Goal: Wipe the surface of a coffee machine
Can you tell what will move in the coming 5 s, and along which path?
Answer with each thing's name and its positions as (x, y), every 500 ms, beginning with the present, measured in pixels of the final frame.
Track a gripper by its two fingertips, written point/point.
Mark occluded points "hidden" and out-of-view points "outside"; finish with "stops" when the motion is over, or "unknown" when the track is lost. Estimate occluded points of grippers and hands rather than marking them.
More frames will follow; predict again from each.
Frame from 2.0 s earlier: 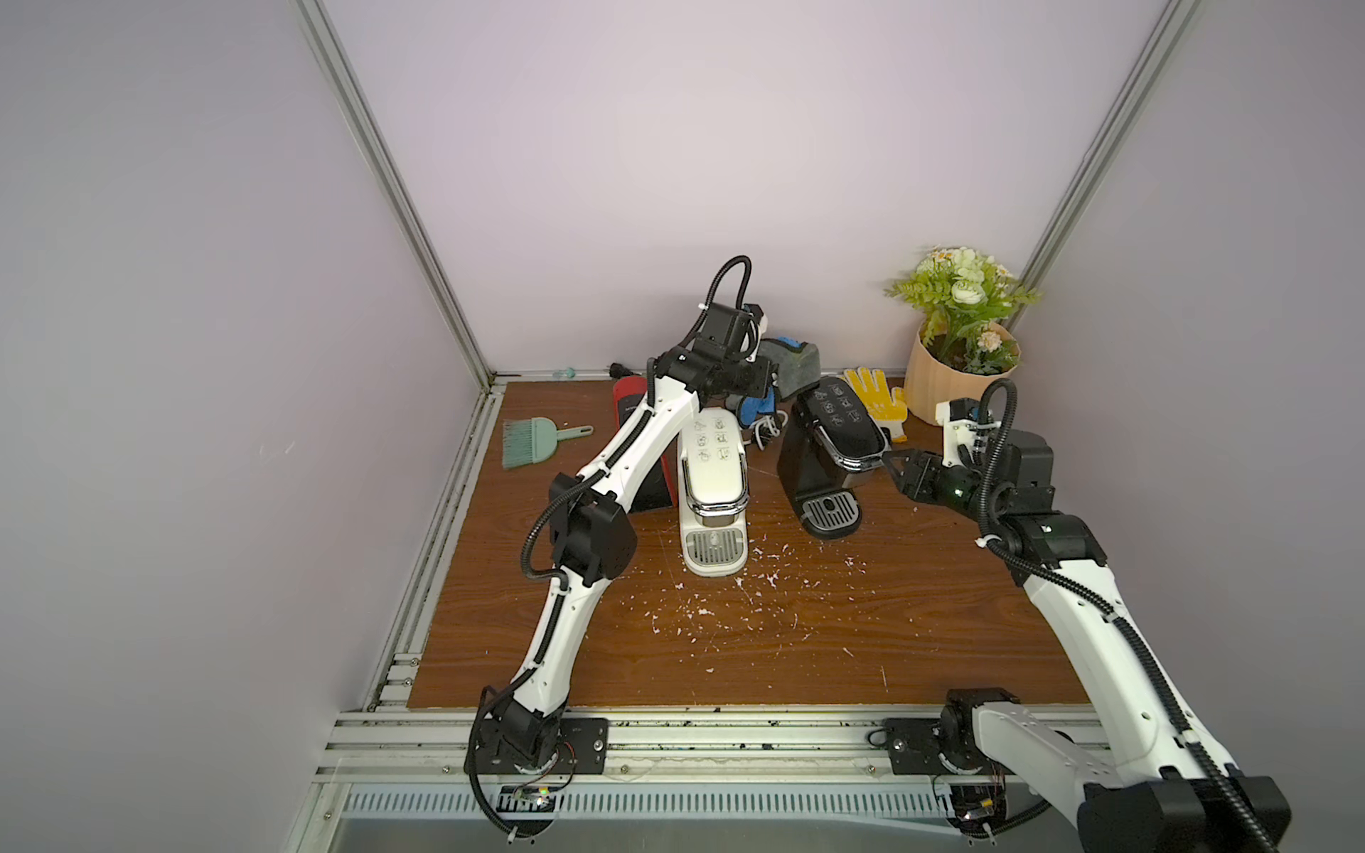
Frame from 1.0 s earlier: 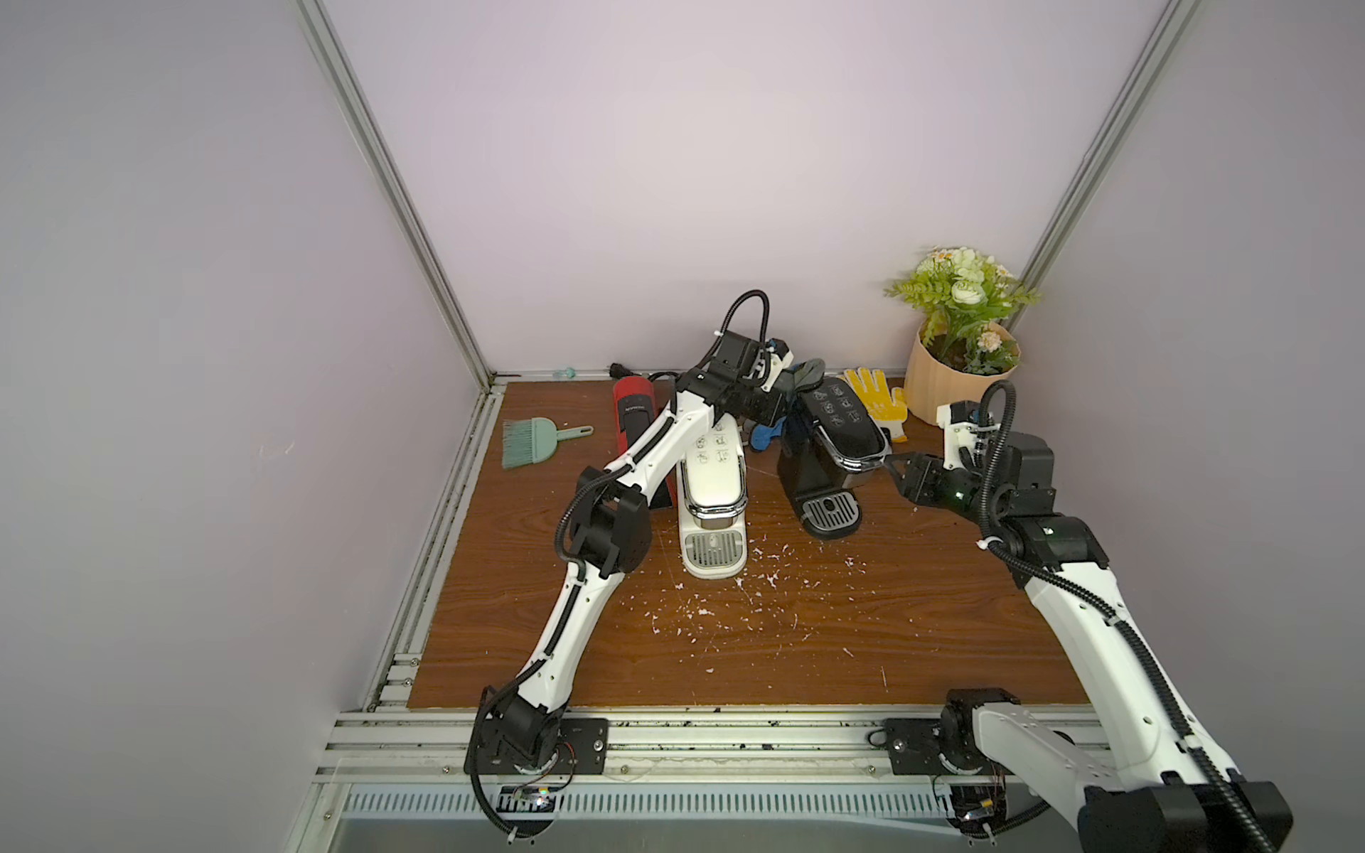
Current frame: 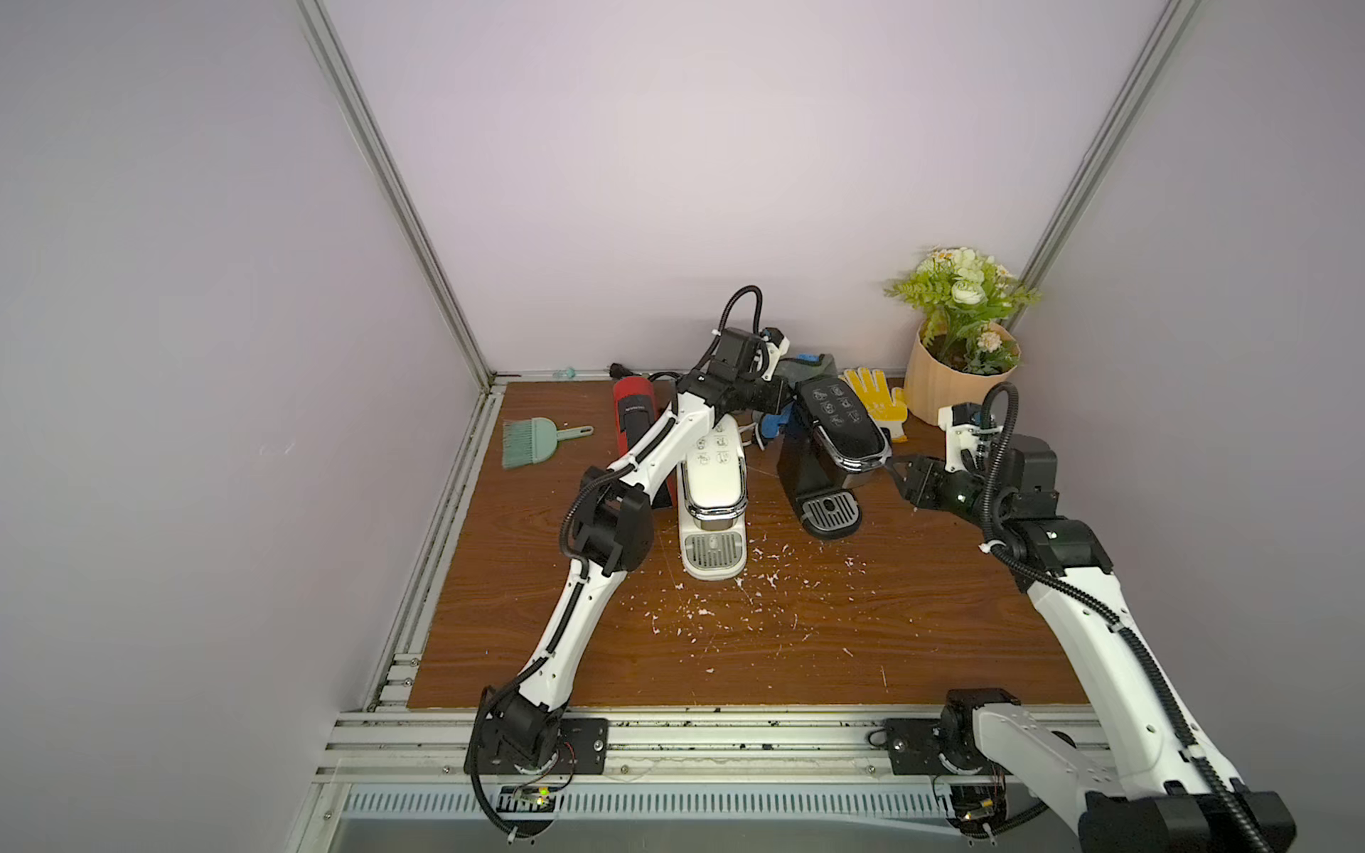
blue and grey cloth: (796, 397) (788, 404) (781, 407) (781, 405) (781, 401) (789, 386) (805, 434) (802, 439) (802, 444) (802, 448) (820, 462)
left gripper: (800, 399)/(800, 390) (792, 408)/(795, 399) (785, 411)/(789, 403) (785, 409)/(789, 400) (785, 403)/(789, 395) (791, 390)/(793, 382) (805, 442)/(808, 433) (804, 448)/(806, 439) (804, 452)/(807, 444) (804, 457)/(808, 448) (797, 474)/(806, 462)
right gripper: (889, 478)/(885, 458) (889, 478)/(885, 458) (889, 478)/(885, 458) (889, 478)/(885, 458) (889, 478)/(885, 458) (881, 467)/(877, 444) (856, 446)/(856, 419) (817, 447)/(817, 423) (813, 439)/(814, 420) (808, 432)/(810, 417) (826, 440)/(829, 431)

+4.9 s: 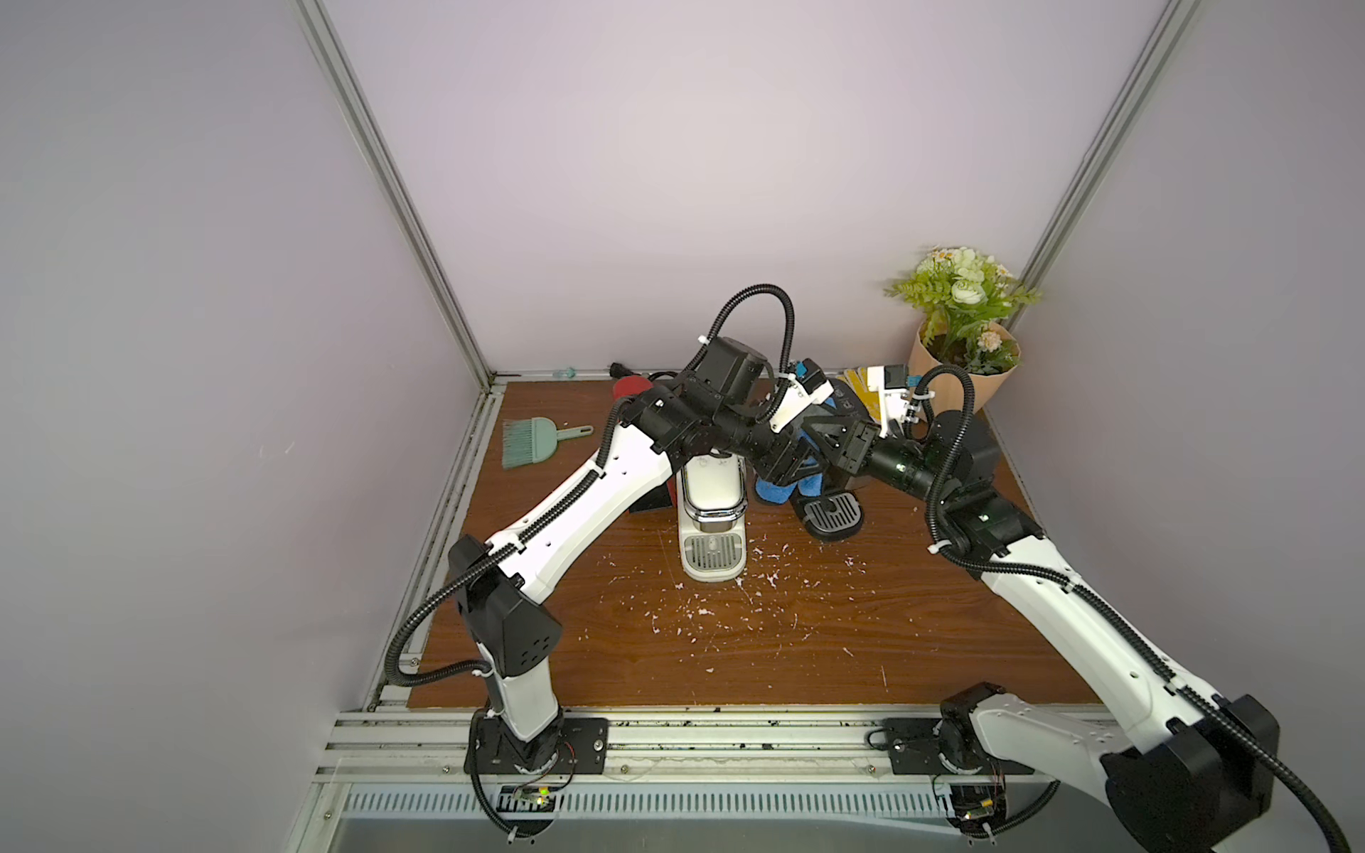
blue and grey cloth: (804, 454) (864, 482) (879, 488) (855, 502) (849, 504) (835, 512) (816, 517) (809, 514) (815, 514) (819, 514) (828, 515)
left gripper: (811, 469)/(817, 458) (760, 487)/(777, 470) (740, 514)/(755, 495) (745, 516)/(760, 496) (750, 516)/(765, 497) stops
right gripper: (806, 431)/(808, 422) (882, 465)/(886, 456) (898, 478)/(902, 469) (883, 489)/(887, 481) (871, 496)/(875, 487) (854, 503)/(858, 495) (835, 506)/(840, 498) (829, 505)/(833, 496) (839, 504)/(843, 495) (842, 507)/(847, 499) (849, 509)/(853, 501)

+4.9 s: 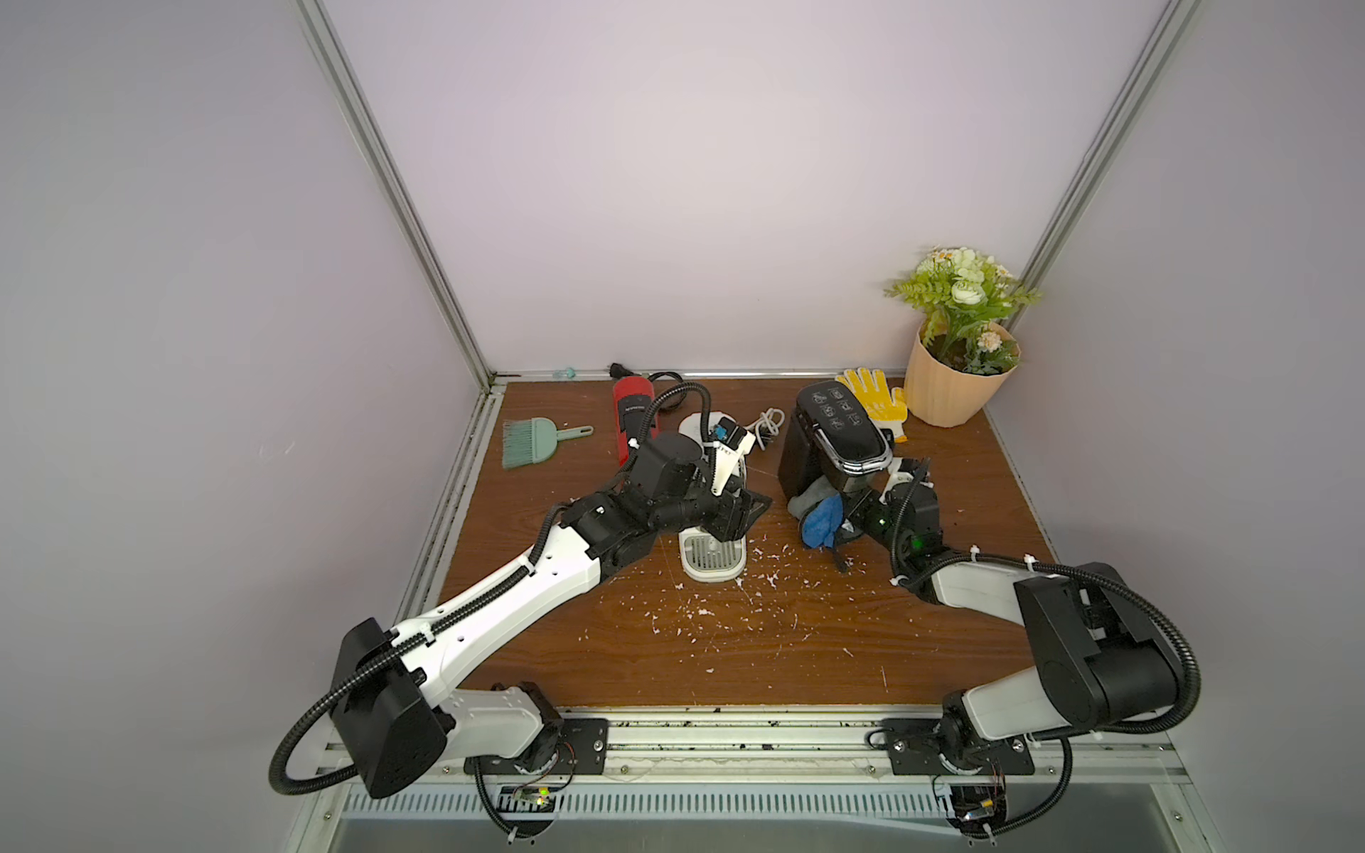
blue and grey cloth: (821, 514) (855, 520) (838, 525) (842, 521) (843, 519) (823, 519) (816, 515) (838, 505) (813, 511) (802, 512) (836, 499)
right gripper: (842, 510)/(847, 501) (877, 508)/(879, 499) (862, 510)/(866, 501) (863, 507)/(867, 499) (866, 506)/(870, 498) (850, 510)/(853, 501) (842, 508)/(845, 499) (864, 495)/(868, 486) (838, 503)/(843, 494) (827, 508)/(832, 499) (863, 487)/(868, 479)

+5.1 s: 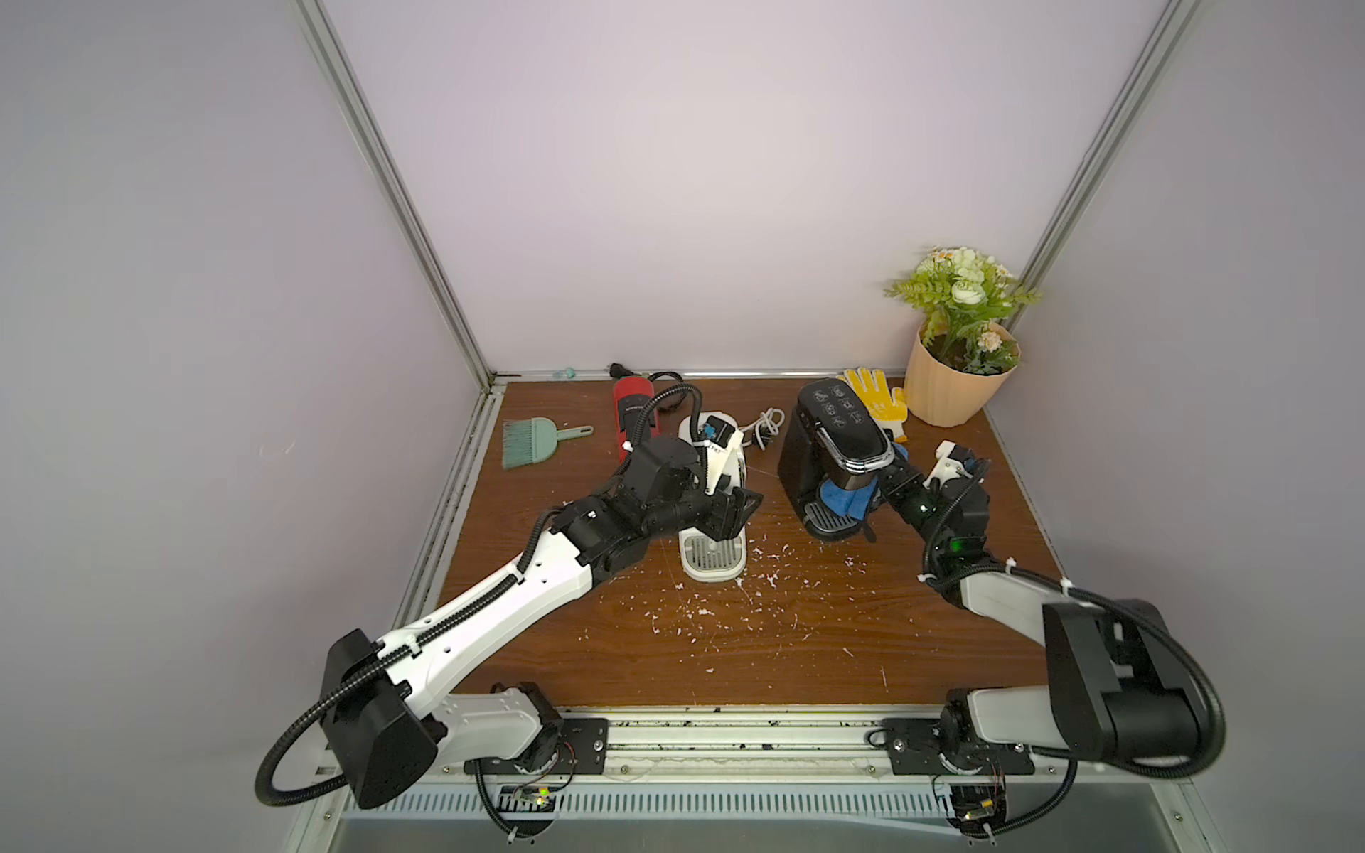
blue and grey cloth: (849, 495) (870, 500) (845, 487) (845, 450) (790, 445) (776, 454) (764, 462) (746, 482) (700, 481) (704, 446) (728, 446)
black coffee machine: (832, 456) (825, 458) (803, 467) stops
left gripper: (749, 516)/(764, 497) (681, 541)/(687, 509) (668, 577)/(672, 543) (674, 586)/(678, 552) (679, 586)/(684, 554) (680, 586)/(687, 554) (681, 589)/(687, 557) stops
right gripper: (877, 480)/(881, 471) (885, 482)/(890, 473) (858, 468)/(863, 460) (857, 431)/(862, 422) (798, 425)/(802, 416) (783, 437)/(787, 429) (766, 444)/(771, 436) (739, 460)/(743, 451) (694, 461)/(699, 453) (705, 435)/(709, 426) (732, 432)/(736, 424)

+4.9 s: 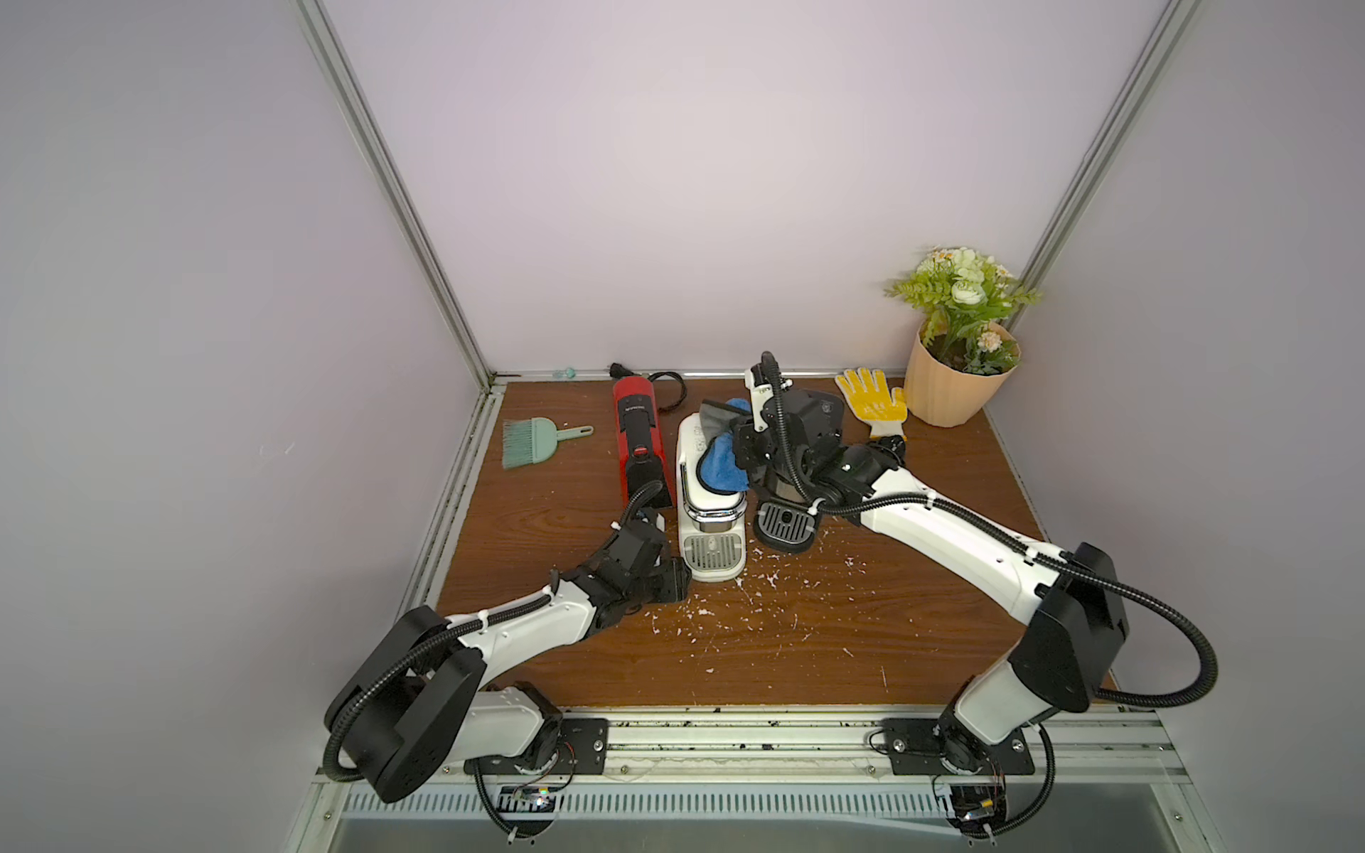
blue and grey cloth: (725, 448) (740, 437) (754, 447) (767, 460) (781, 473) (781, 475) (772, 478) (772, 510) (774, 516) (780, 508) (765, 479)
black coffee machine: (798, 469) (798, 469) (808, 471) (826, 473) (845, 476) (845, 476) (845, 476) (849, 476) (868, 473) (887, 469) (887, 469)
right gripper: (729, 433)/(734, 424) (740, 429)/(747, 420) (754, 437)/(760, 428) (767, 447)/(774, 440) (781, 458)/(787, 452) (781, 460)/(787, 454) (774, 461)/(781, 454) (766, 486)/(772, 480) (770, 495)/(776, 488) (781, 491)/(787, 484) (761, 460)/(764, 452)

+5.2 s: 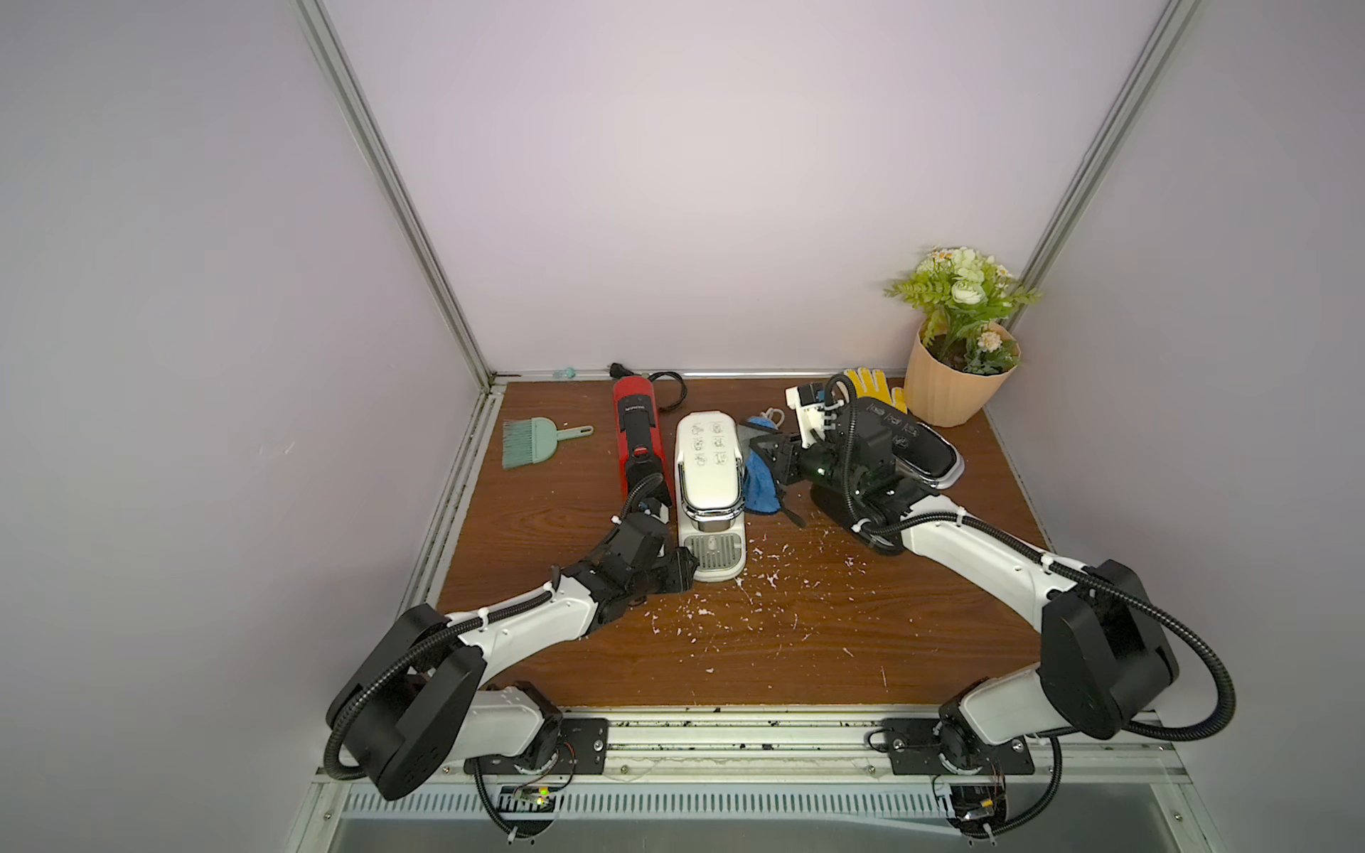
blue and grey cloth: (759, 467) (753, 496) (759, 550) (759, 578) (768, 561) (783, 535) (772, 547) (747, 559) (781, 537) (787, 543) (751, 557)
white coffee machine: (710, 495) (706, 493) (708, 499) (740, 495) (751, 490) stops
left gripper: (691, 586)/(700, 557) (693, 584)/(700, 554) (697, 584)/(702, 554) (725, 572)/(727, 544) (738, 582)/(740, 554) (732, 586)/(736, 559) (720, 586)/(726, 557) (708, 586)/(714, 557) (700, 595)/(706, 563) (702, 589)/(711, 552) (704, 589)/(712, 552)
right gripper: (753, 448)/(755, 439) (749, 477)/(751, 468) (753, 529)/(755, 520) (759, 550)/(761, 542) (768, 540)/(770, 531) (793, 518)/(798, 510) (782, 527)/(787, 518) (757, 537)/(761, 529) (798, 525)/(802, 516) (801, 524)/(805, 515) (761, 529)/(766, 520)

